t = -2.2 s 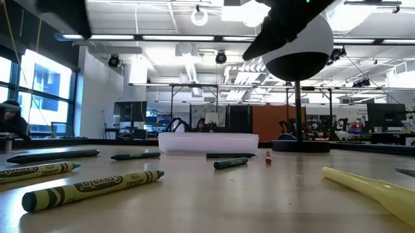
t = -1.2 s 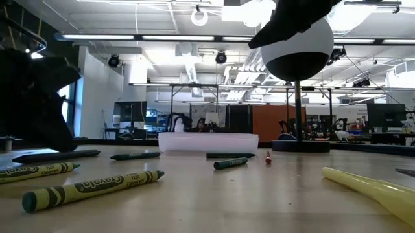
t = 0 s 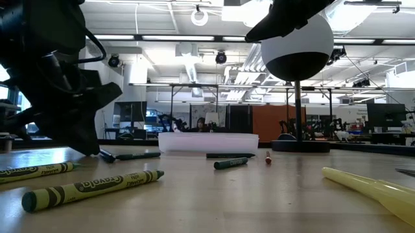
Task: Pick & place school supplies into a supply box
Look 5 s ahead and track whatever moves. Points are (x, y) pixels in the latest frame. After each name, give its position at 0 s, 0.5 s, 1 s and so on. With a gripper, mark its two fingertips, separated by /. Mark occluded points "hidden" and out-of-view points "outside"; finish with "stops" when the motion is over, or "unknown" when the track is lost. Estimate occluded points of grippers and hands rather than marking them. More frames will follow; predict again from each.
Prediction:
black pen: (104, 155) (93, 155) (85, 155) (82, 155) (81, 155) (76, 155) (74, 154) (74, 154) hidden hidden hidden
robot's left gripper: (90, 153)/(98, 151) (100, 143)/(108, 142) (106, 142)/(115, 141) (107, 139)/(116, 138) (99, 142)/(109, 141) (97, 151)/(106, 151) (96, 157)/(104, 159) (104, 164)/(109, 164) (119, 122)/(123, 121) (195, 93)/(198, 93) (216, 139)/(219, 139)
robot's right gripper: (247, 38)/(247, 39) (247, 38)/(247, 39) (247, 38)/(247, 39) (247, 37)/(247, 38) (247, 37)/(247, 38) (247, 36)/(247, 38) (248, 37)/(247, 38) (248, 36)/(247, 37) (248, 35)/(247, 36) (246, 31)/(245, 33) (271, 56)/(269, 57)

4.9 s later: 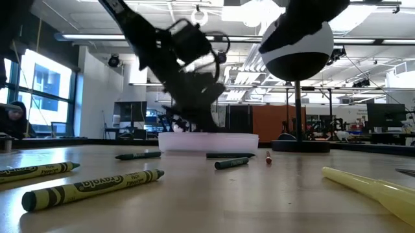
glossy dark pen: hidden hidden hidden hidden hidden hidden hidden hidden (23, 144) (96, 124) (191, 109)
robot's left gripper: (214, 132)/(216, 132) (225, 130)/(231, 129) (208, 81)/(212, 79) (125, 63)/(127, 59) outside outside outside outside outside (82, 125)/(86, 125) (186, 113)/(187, 112)
robot's right gripper: (263, 50)/(262, 51) (271, 54)/(270, 56) (271, 54)/(270, 56) (271, 54)/(270, 56) (271, 54)/(269, 55) (271, 54)/(269, 55) (269, 52)/(268, 53) (268, 50)/(267, 52) stops

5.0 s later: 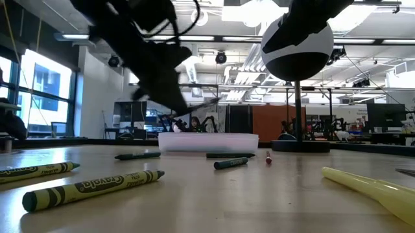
glossy dark pen: (191, 109) (198, 117) hidden hidden hidden hidden hidden hidden hidden hidden hidden
robot's left gripper: (186, 113)/(187, 112) (188, 119)/(189, 119) (184, 132)/(187, 132) (188, 129)/(191, 129) stops
robot's right gripper: (266, 48)/(265, 50) (266, 48)/(265, 50) (267, 58)/(267, 61) (306, 70)/(306, 73) outside outside outside outside outside outside (360, 146)/(364, 144)

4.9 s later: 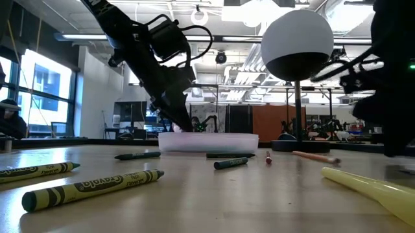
orange pencil: (316, 157) (278, 157) (278, 157) (271, 156) (269, 156) (269, 156) (269, 156) (272, 156) (281, 157) (298, 158) (317, 160)
orange pencil: (268, 157) (268, 157) (268, 157) (265, 157) (265, 157) (265, 157) (265, 157) (260, 157) (252, 156) stops
dark green crayon: (230, 155) (230, 155) (230, 155) (230, 155) (230, 155) (230, 155) (230, 155) (229, 155) (226, 155) (221, 154) (216, 153)
robot's right gripper: (382, 151)/(385, 149) (270, 123)/(274, 124) (274, 134)/(278, 135) (276, 154)/(280, 154) (273, 151)/(277, 151) (262, 147)/(272, 148) (266, 149)/(276, 149) (265, 153)/(274, 154) (272, 158)/(280, 156) (301, 159)/(305, 154) (281, 152)/(285, 149)

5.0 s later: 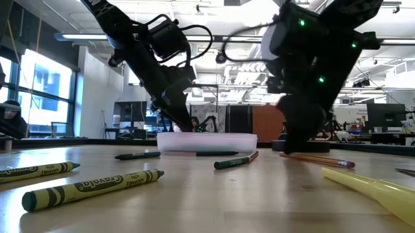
orange pencil: (317, 160) (317, 160) (317, 160) (317, 160) (316, 160) (306, 159) (312, 148) (298, 80) (260, 105) (220, 124) hidden
orange pencil: (252, 156) (252, 156) (252, 156) (252, 156) (252, 156) (252, 156) (246, 156) (229, 155) stops
dark green crayon: (231, 163) (231, 163) (231, 163) (231, 163) (231, 163) (231, 163) (227, 164) (207, 163) (196, 163) (187, 163) (187, 163)
robot's left gripper: (189, 129)/(192, 128) (189, 129)/(192, 128) (189, 129)/(192, 128) (189, 129)/(192, 128) (189, 129)/(192, 128) (189, 129)/(192, 128) (189, 129)/(192, 128) (192, 123)/(195, 122) (170, 99)/(175, 98) (166, 92)/(170, 92) (164, 93)/(168, 93)
robot's right gripper: (285, 153)/(288, 150) (272, 131)/(276, 132) (300, 123)/(306, 124) (294, 141)/(303, 142) (279, 159)/(289, 160) (266, 167)/(273, 167) (266, 157)/(268, 157) (252, 81)/(252, 81) (223, 116)/(223, 116) (183, 128)/(183, 128) (182, 137)/(183, 137)

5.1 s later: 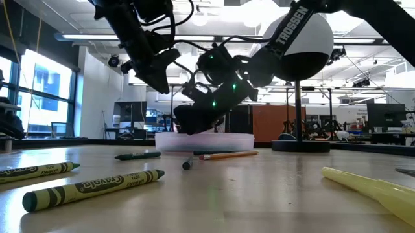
orange pencil: (229, 155) (229, 155) (229, 155) (229, 155) (229, 155) (229, 155) (235, 157) (241, 158) (244, 159) (260, 161) (275, 163)
translucent plastic supply box: (205, 143) (211, 143) (212, 143) (212, 143) (212, 143) (212, 143) (213, 137) (216, 137) (219, 143) stops
robot's right gripper: (181, 138)/(183, 137) (197, 119)/(199, 118) (222, 138)/(218, 139) (222, 148)/(217, 146) (222, 149)/(218, 147) (225, 162)/(220, 160) (227, 167)/(226, 166) (222, 165)/(220, 163) (230, 167)/(228, 164) (239, 168)/(238, 166) (257, 168)/(257, 165)

